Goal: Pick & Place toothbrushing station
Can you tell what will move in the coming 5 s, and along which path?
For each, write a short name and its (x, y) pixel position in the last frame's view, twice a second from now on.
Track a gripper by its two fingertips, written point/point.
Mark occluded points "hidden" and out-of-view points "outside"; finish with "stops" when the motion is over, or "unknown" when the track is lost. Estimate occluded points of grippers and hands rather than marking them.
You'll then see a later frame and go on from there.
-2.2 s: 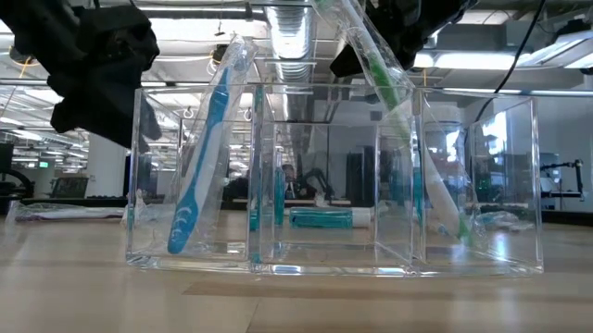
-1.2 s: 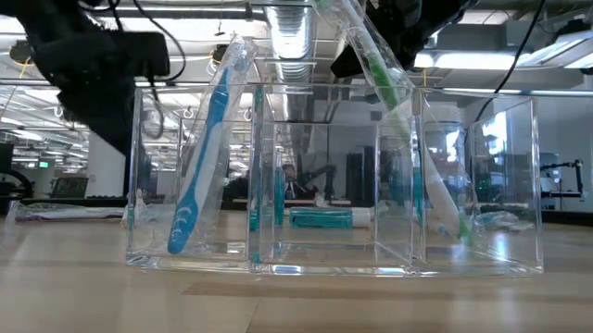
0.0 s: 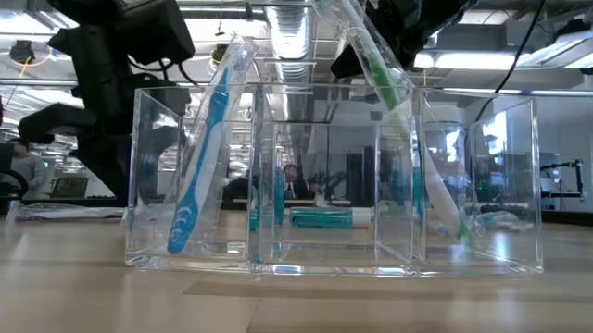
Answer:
orange toothbrush in clear wrapper: (146, 212) (140, 211) (133, 209) (128, 207) (126, 202) (135, 181) (179, 103) (212, 49) (228, 34) (245, 29) (261, 36)
robot's left gripper: (150, 204)/(135, 206) (146, 206)/(127, 210) (144, 206)/(120, 212) (128, 210)/(108, 214) (110, 220)/(106, 221) (165, 189)/(163, 189) (210, 126)/(208, 126) (239, 1)/outside (258, 9)/(259, 7) (271, 13)/(271, 11) (293, 29)/(293, 26)
robot's right gripper: (334, 77)/(337, 80) (334, 77)/(337, 80) (334, 77)/(337, 80) (334, 78)/(337, 80) (334, 78)/(337, 80) (334, 78)/(337, 80) (334, 77)/(336, 79) (331, 76)/(334, 78) (320, 52)/(321, 53) (312, 22)/(312, 18) (314, 15)/(312, 8)

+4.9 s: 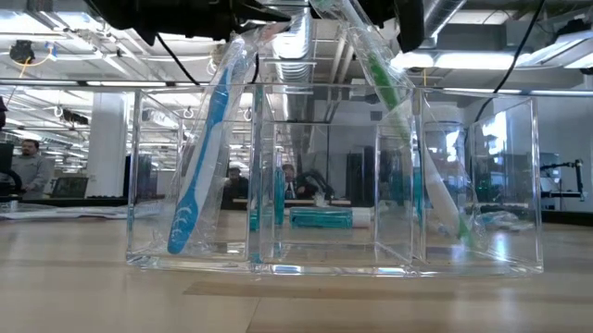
orange toothbrush in clear wrapper: (259, 35) (261, 35) (257, 34) (254, 33) (254, 33) (260, 32) (261, 33) (252, 29) (242, 13) (241, 3) hidden
robot's left gripper: (290, 25)/(290, 23) (296, 23)/(296, 20) (295, 20)/(295, 17) stops
robot's right gripper: (313, 18)/(311, 11) (292, 33)/(290, 23) (272, 43)/(269, 32) (271, 49)/(268, 39) (267, 46)/(265, 36) (265, 44)/(260, 17) (263, 60)/(257, 37) (248, 48)/(243, 31) (246, 41)/(246, 39) (255, 28)/(255, 27) (258, 22)/(258, 21)

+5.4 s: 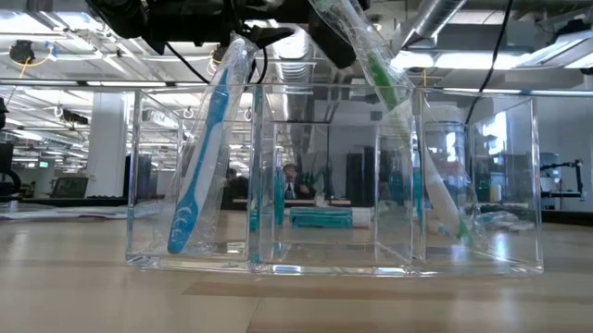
orange toothbrush in clear wrapper: hidden hidden hidden (407, 14) (439, 23) (446, 34) (454, 44) (458, 58) (457, 76) (456, 94) (457, 117)
robot's left gripper: (294, 30)/(293, 16) (284, 44)/(283, 30) (261, 43)/(259, 30) (252, 62)/(250, 49) stops
robot's right gripper: (278, 24)/(278, 23) (316, 12)/(316, 12) (347, 25)/(347, 26) outside outside outside outside outside outside (420, 15)/(415, 20) (418, 46)/(410, 54)

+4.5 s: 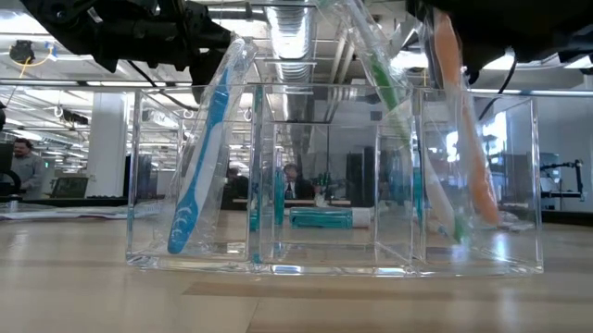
orange toothbrush in clear wrapper: (456, 94) (457, 117) (458, 120) (455, 118) (441, 116) stops
robot's right gripper: (420, 15)/(415, 20) (418, 46)/(410, 54) (422, 47)/(407, 61) (433, 14)/(398, 52) (454, 16)/(423, 43) (444, 95)/(436, 103) (435, 159)/(437, 163) (438, 182)/(445, 184) (441, 187)/(451, 189) (449, 199)/(459, 200) (447, 215)/(457, 215)

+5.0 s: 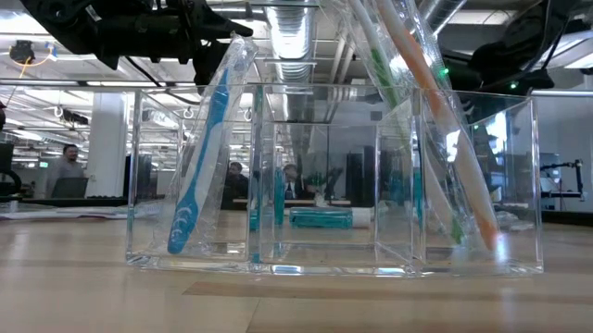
pale blue toothbrush in clear wrapper: (482, 221) (482, 221) (482, 221) (444, 184) (407, 147) (367, 94) (338, 40) (327, 25) (310, 20) (296, 20) (302, 20)
robot's left gripper: (255, 47)/(253, 34) (255, 47)/(253, 34) (255, 48)/(253, 34) (255, 48)/(253, 35) (255, 48)/(253, 36) (255, 47)/(253, 35) (257, 29)/(255, 17) (262, 15)/(260, 3) (269, 9)/outside (281, 18)/(278, 6) (295, 9)/outside
robot's right gripper: (447, 215)/(457, 215) (450, 216)/(461, 216) (457, 231)/(465, 230) (435, 210)/(435, 210) (391, 165)/(391, 165) (353, 89)/(353, 89) (328, 12)/(328, 12) outside outside outside outside

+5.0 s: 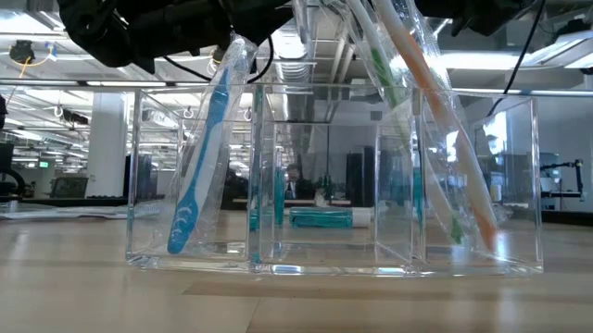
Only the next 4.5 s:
pale blue toothbrush in clear wrapper: (302, 20) (302, 19) (302, 20) (300, 20) (296, 20) (290, 21) (284, 22) (279, 23) stops
robot's left gripper: (295, 9)/outside (295, 9)/outside (294, 1)/outside outside outside outside (293, 2)/outside outside outside outside

